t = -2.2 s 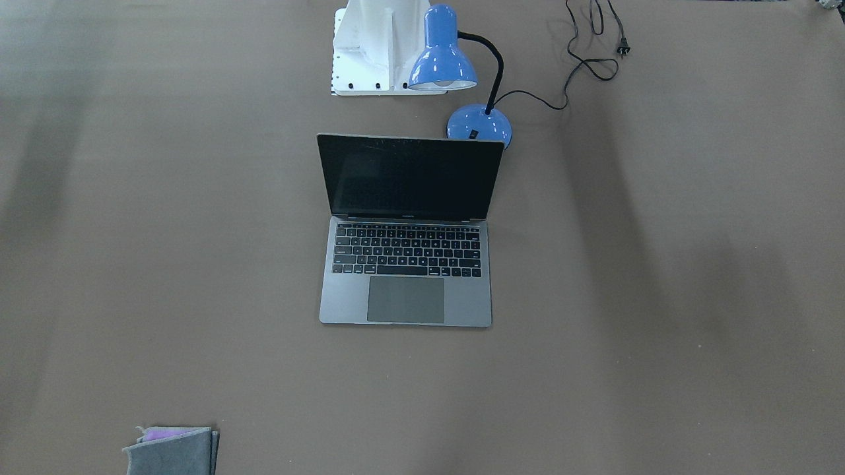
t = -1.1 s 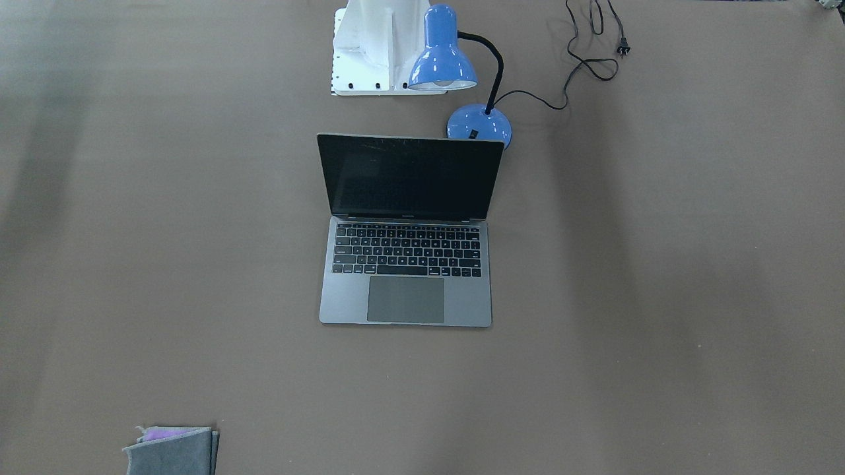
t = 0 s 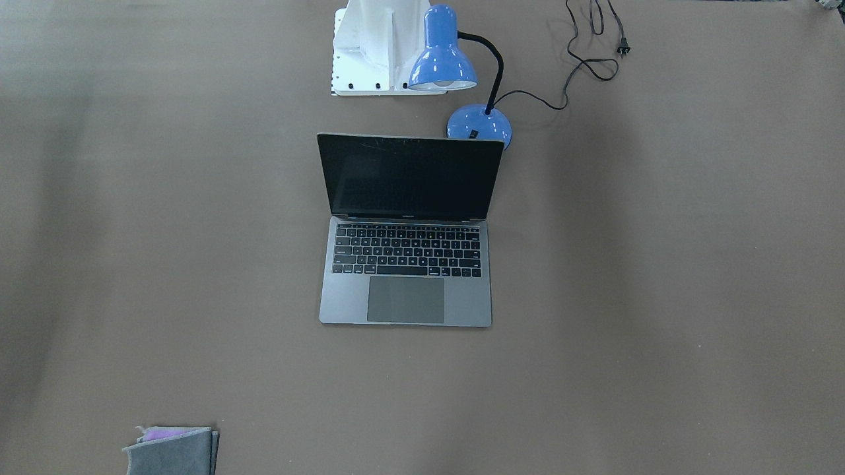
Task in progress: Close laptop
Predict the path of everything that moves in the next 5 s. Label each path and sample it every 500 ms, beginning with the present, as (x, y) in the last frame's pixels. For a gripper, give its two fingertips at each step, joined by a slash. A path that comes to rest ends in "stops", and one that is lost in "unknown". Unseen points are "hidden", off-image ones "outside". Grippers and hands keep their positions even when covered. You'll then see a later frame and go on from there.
silver laptop: (408, 230) (408, 230) (408, 230) (408, 230) (408, 230) (408, 230) (408, 230) (408, 230) (408, 231) (408, 239) (408, 252)
robot's left gripper: outside (805, 168)/(764, 135) (683, 168)/(650, 135) (591, 165)/(565, 141) (531, 148)/(529, 146) (498, 140)/(498, 140) (478, 136)/(478, 136) (478, 138)/(478, 138) (489, 148)/(489, 148) (490, 165)/(490, 165) (489, 188)/(489, 188)
robot's right gripper: outside (89, 142)/(45, 162) (196, 131)/(160, 147) (255, 109)/(232, 120) (299, 104)/(299, 104) (330, 103)/(330, 103) (339, 111)/(339, 111) (343, 119)/(343, 119) (345, 133)/(345, 133) (340, 153)/(340, 153) (338, 184)/(338, 184)

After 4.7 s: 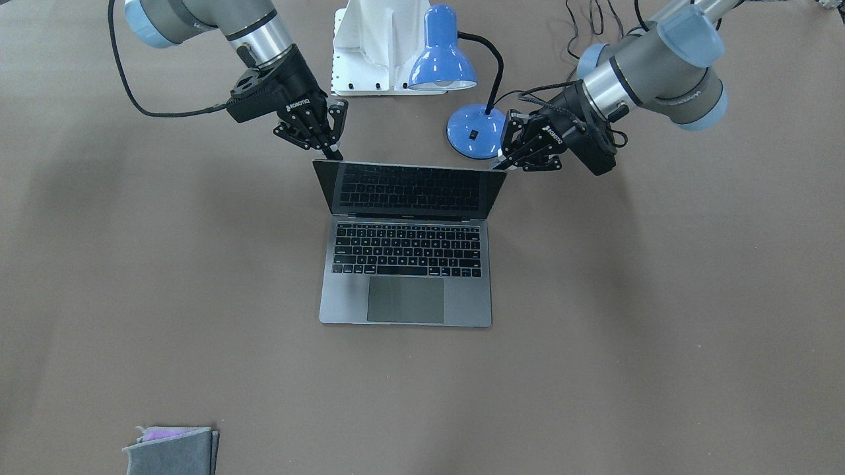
silver laptop: (408, 243) (407, 259) (407, 269) stops
robot's left gripper: (490, 171)/(490, 171) (491, 204)/(491, 204) (491, 260)/(491, 260) (487, 289)/(487, 289) (487, 288)/(487, 288) (485, 272)/(484, 271) (574, 248)/(536, 234) (723, 221)/(671, 202) outside/(825, 166) outside outside
robot's right gripper: (339, 164)/(339, 164) (338, 202)/(338, 202) (335, 247)/(335, 247) (330, 272)/(330, 272) (333, 270)/(333, 270) (334, 264)/(333, 264) (288, 248)/(262, 248) (174, 198)/(117, 198) (29, 156)/outside outside outside

